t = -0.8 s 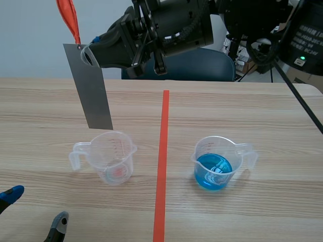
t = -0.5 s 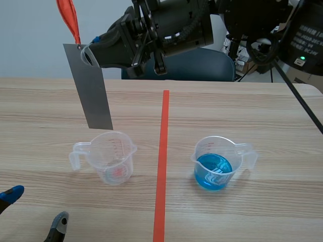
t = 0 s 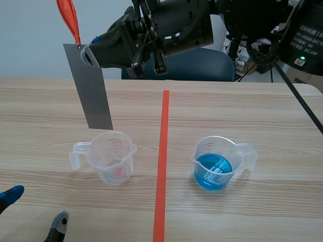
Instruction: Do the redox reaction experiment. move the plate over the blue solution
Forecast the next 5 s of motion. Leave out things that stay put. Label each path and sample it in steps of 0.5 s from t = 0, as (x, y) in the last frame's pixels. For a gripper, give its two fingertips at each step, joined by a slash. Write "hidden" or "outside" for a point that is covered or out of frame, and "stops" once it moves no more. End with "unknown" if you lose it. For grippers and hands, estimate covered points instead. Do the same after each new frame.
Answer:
metal plate with red ribbon: (88, 81) (88, 81) (132, 75) (175, 69) (214, 67) (234, 75) (246, 81) (251, 92) (253, 97) (251, 93) (251, 93)
robot's left gripper: (23, 192)/(61, 215) (23, 192)/(61, 215) (23, 192)/(61, 215) outside/(31, 228) outside outside outside (9, 127)/(9, 127) (37, 115)/(37, 115) (90, 117)/(90, 117) (126, 107)/(126, 107)
robot's right gripper: (89, 52)/(90, 51) (89, 52)/(90, 51) (121, 52)/(121, 52) (183, 45)/(183, 45) (230, 31)/(230, 30) (246, 53)/(246, 53) (261, 68)/(261, 68) (272, 71)/(272, 71) (273, 74)/(273, 74) (270, 71)/(270, 71) (271, 70)/(271, 69)

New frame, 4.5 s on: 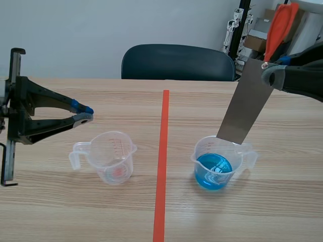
robot's left gripper: (90, 117)/(90, 117) (126, 107)/(126, 107) (149, 111)/(149, 111) (146, 113)/(146, 113) (148, 117)/(148, 117) stops

